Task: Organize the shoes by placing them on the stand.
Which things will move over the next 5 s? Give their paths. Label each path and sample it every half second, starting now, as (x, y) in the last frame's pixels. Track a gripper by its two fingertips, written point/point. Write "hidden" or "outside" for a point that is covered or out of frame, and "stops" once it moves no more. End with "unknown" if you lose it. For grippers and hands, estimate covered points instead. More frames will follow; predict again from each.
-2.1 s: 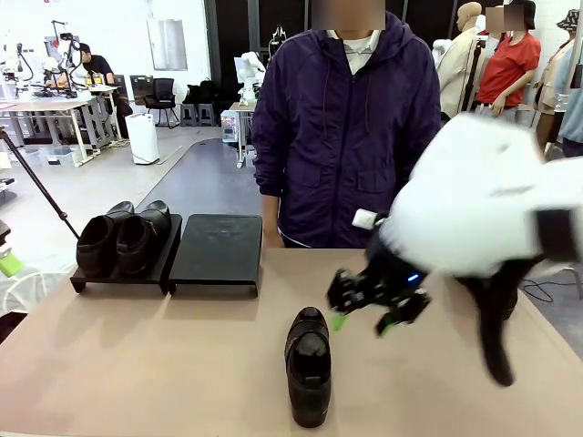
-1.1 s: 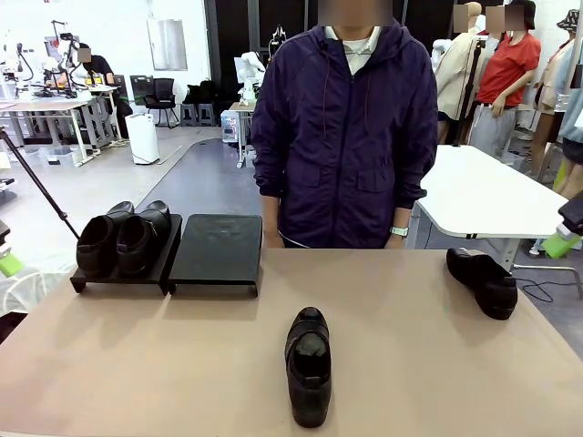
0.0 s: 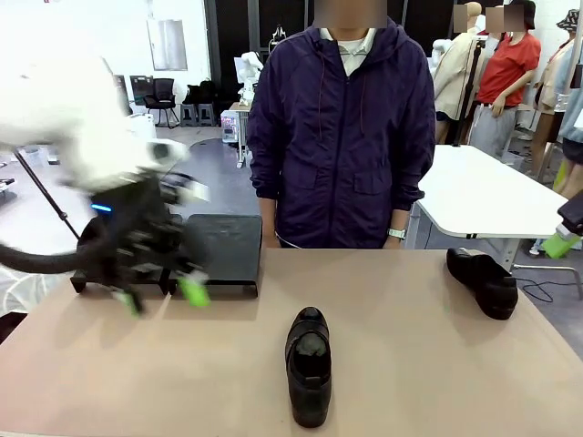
black leather shoe: (309, 367) (309, 367) (309, 367) (309, 367) (309, 367) (309, 367) (307, 365) (275, 349) (173, 301) (133, 285) (135, 290)
robot's left gripper: (197, 304)/(143, 314) (342, 382)/(283, 380) (346, 380)/(288, 378) (369, 370)/(318, 370) (368, 370)/(319, 368) (352, 374)/(326, 373) (332, 374)/(330, 374) (307, 358)/(305, 357) (182, 286)/(179, 286) (152, 292)/(150, 292) (157, 290)/(155, 289)

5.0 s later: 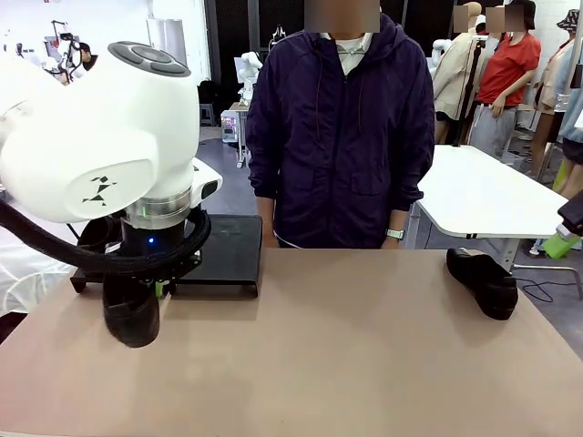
black leather shoe: (135, 290) (168, 238) (183, 232) (194, 237) (196, 239) stops
robot's left gripper: (157, 290)/(155, 289) (186, 233)/(184, 233) (208, 238)/(207, 237) (205, 241)/(204, 241) (206, 244)/(205, 244) (214, 239)/(199, 236) (218, 223)/(181, 215) (217, 225)/(176, 217) (217, 225)/(176, 217) (206, 217)/(162, 214) (117, 183)/(71, 200)

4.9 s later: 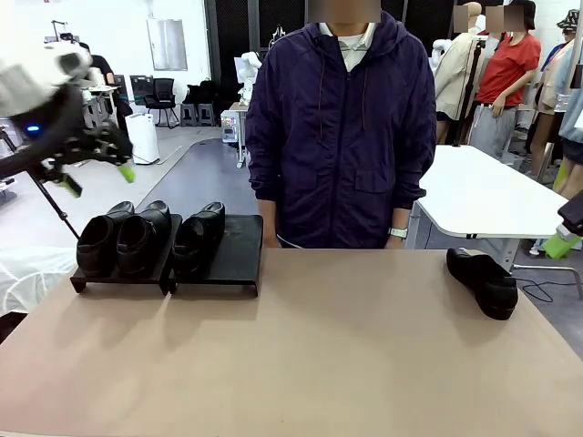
robot's left gripper: (130, 180)/(81, 192) (72, 213)/(25, 227) stops
robot's right gripper: outside/(549, 253) outside/(549, 253) outside/(549, 253) outside/(549, 253) (531, 267)/(492, 274) (525, 266)/(487, 273) (512, 263)/(480, 269) (495, 271)/(466, 273) (492, 276)/(463, 278) (491, 275)/(463, 279) (487, 279)/(462, 283)

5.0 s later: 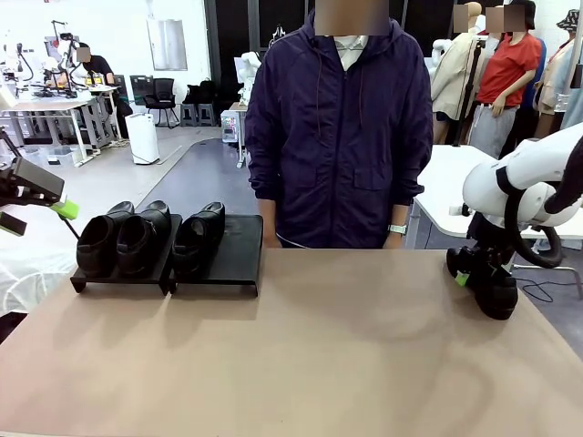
black leather shoe: (484, 281) (484, 281) (483, 265) (496, 244) (536, 291) (518, 292) (417, 315) (315, 337) (291, 341) stops
robot's right gripper: (487, 279)/(462, 283) (479, 284)/(467, 286) (478, 283)/(476, 283) (493, 247)/(491, 247) (528, 291)/(525, 291) (509, 292)/(506, 292) (362, 319)/(360, 319) (301, 336)/(299, 336) (273, 344)/(272, 344) (286, 339)/(267, 342) (314, 297)/(268, 298)

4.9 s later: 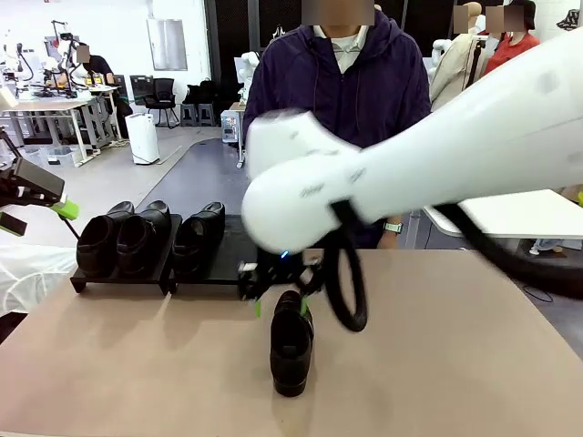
robot's left gripper: (72, 213)/(25, 227) (72, 213)/(25, 227) (72, 213)/(25, 227) (72, 213)/(25, 227) (76, 215)/(29, 228) (273, 295)/(223, 305) (313, 324)/(265, 326) (301, 328)/(253, 331) (292, 338)/(247, 339) (283, 339)/(251, 340) (278, 342)/(268, 342)
robot's right gripper: (297, 313)/(258, 315) (473, 261)/(423, 252) outside outside stops

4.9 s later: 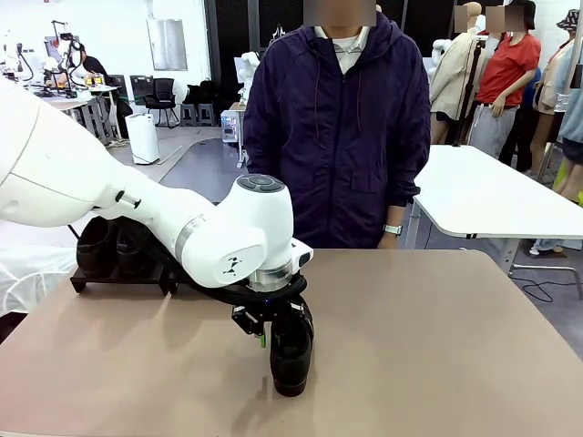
black leather shoe: (291, 343) (300, 330) (262, 252) (242, 220) (240, 222) (239, 225) (235, 227) (232, 229) (231, 236) (232, 242) (237, 243)
robot's left gripper: (279, 342)/(264, 342) (284, 330)/(282, 330) (259, 255)/(257, 255) (216, 230)/(215, 230) (221, 234)/(220, 234) (213, 237)/(212, 238) (218, 233)/(217, 234) (216, 236)/(215, 236) (223, 232)/(212, 233) (235, 223)/(207, 226) (250, 216)/(216, 220)

